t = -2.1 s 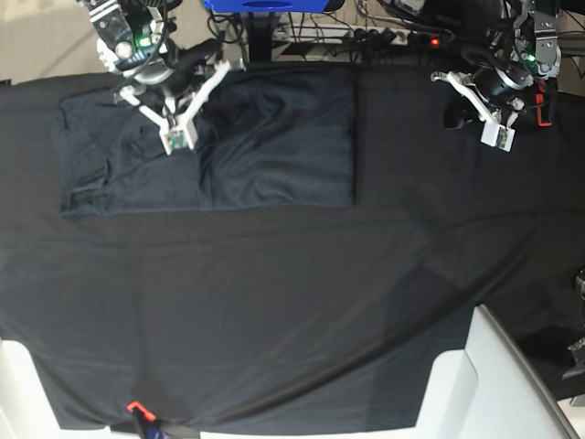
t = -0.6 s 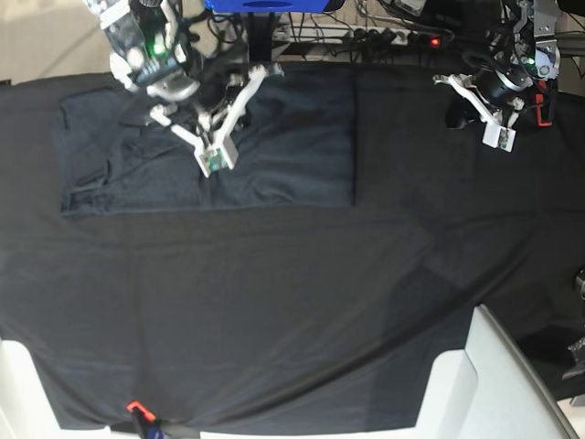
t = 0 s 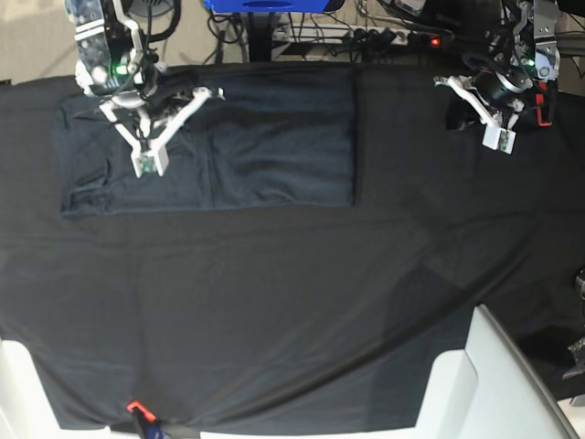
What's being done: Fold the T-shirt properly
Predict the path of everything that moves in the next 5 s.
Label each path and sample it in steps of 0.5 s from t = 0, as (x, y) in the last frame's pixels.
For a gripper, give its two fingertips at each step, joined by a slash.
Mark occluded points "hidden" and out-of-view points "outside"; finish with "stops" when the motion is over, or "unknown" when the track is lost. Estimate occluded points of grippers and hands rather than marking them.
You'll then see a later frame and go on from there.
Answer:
dark navy T-shirt: (209, 143) (209, 143) (209, 143) (209, 143) (214, 142) (220, 142) (195, 143) (176, 144) (205, 142) (214, 142) (216, 143)
robot's left gripper: (452, 131)/(452, 131) (454, 131)/(454, 131) (453, 130)/(453, 130) (452, 126)/(451, 126) (452, 126)/(451, 126) (452, 125)/(451, 125) (451, 119)/(451, 119) stops
robot's right gripper: (181, 132)/(181, 132) (108, 198)/(63, 190) (42, 174)/(13, 160) (93, 154)/(63, 145) (120, 151)/(90, 148) (142, 150)/(123, 151) (103, 157)/(101, 156) (106, 172)/(103, 172) (202, 168)/(199, 167) (232, 154)/(229, 154) (222, 143)/(218, 143)

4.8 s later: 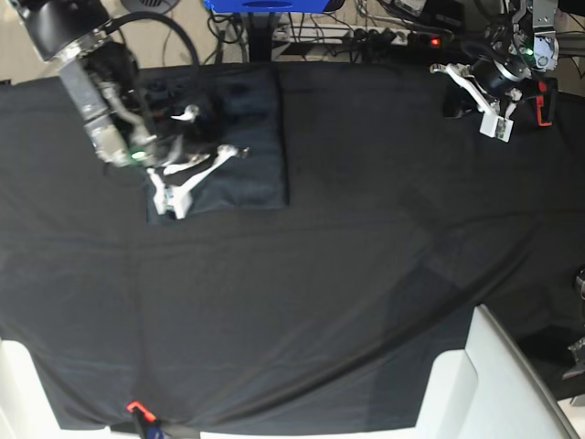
robot's right gripper: (215, 154)/(212, 153) (245, 136)/(241, 137) (273, 139)/(234, 146) (325, 118)/(286, 131) (195, 186)/(193, 186) (162, 146)/(162, 146) (200, 158)/(199, 158) (251, 182)/(250, 182) (258, 196)/(257, 196) (251, 175)/(250, 175) (275, 164)/(275, 164)

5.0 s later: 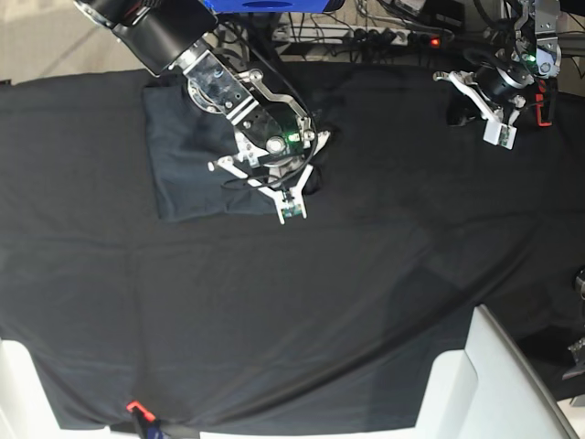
robot's left gripper: (453, 126)/(453, 126) (454, 122)/(454, 122) (451, 121)/(451, 121) (453, 126)/(453, 126) (451, 126)/(451, 125) (451, 126)/(451, 126) (450, 125)/(450, 125) (451, 124)/(450, 124) (409, 140)/(409, 140) (359, 153)/(317, 137) (291, 142)/(252, 128)
robot's right gripper: (276, 167)/(275, 167) (231, 133)/(230, 133) (245, 96)/(244, 96) (184, 136)/(183, 136) (155, 119)/(154, 119) (168, 142)/(168, 142) (170, 202)/(169, 202) (139, 207)/(138, 207) (126, 214)/(126, 213) (121, 182)/(120, 182) (122, 175)/(121, 175)

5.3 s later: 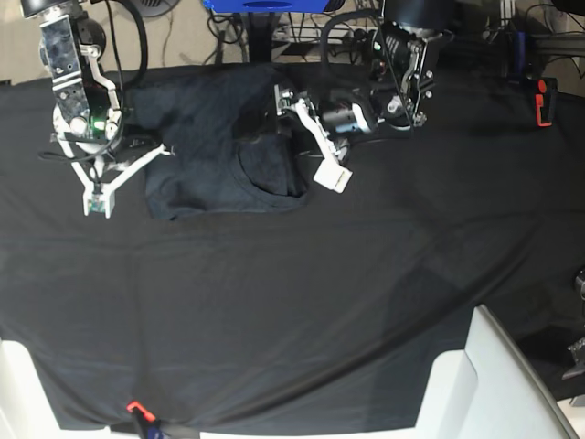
dark navy T-shirt: (221, 141) (220, 142) (227, 141) (261, 141) (260, 162) (232, 177) (223, 171) (218, 167) (215, 172) (211, 179) (211, 179)
robot's left gripper: (281, 150)/(243, 137) (258, 157)/(227, 144) (235, 144)/(232, 142) (279, 156)/(277, 152) (276, 192)/(276, 188) (233, 212)/(234, 207) (204, 197)/(205, 192) (203, 198)/(204, 193) (204, 228)/(212, 196) (193, 299)/(209, 237) (237, 229)/(237, 229)
robot's right gripper: (123, 169)/(122, 169) (122, 169)/(121, 169) (121, 176)/(120, 175) (118, 175)/(117, 175) (104, 172)/(103, 172) (75, 172)/(75, 172) (71, 164)/(70, 163) (71, 166)/(70, 165) (71, 165)/(70, 164) (71, 165)/(71, 165) (107, 159)/(107, 158)

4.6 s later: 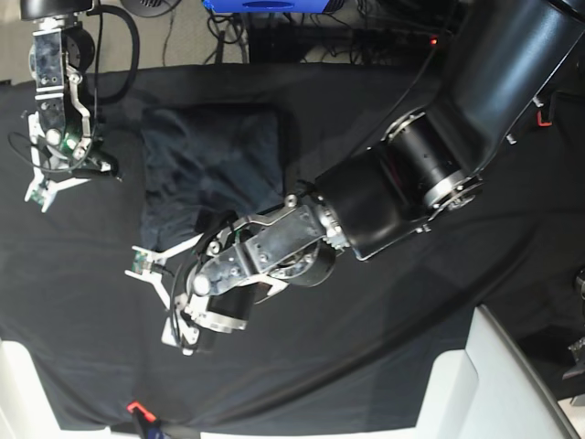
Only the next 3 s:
robot's left gripper: (189, 310)/(207, 246) (246, 199)/(246, 199) (263, 151)/(263, 151) (277, 130)/(277, 130) (356, 125)/(356, 125) outside outside
robot's right gripper: (71, 165)/(71, 165) (121, 158)/(120, 157) (147, 143)/(147, 143) (147, 145)/(146, 144) (132, 88)/(132, 88) outside outside

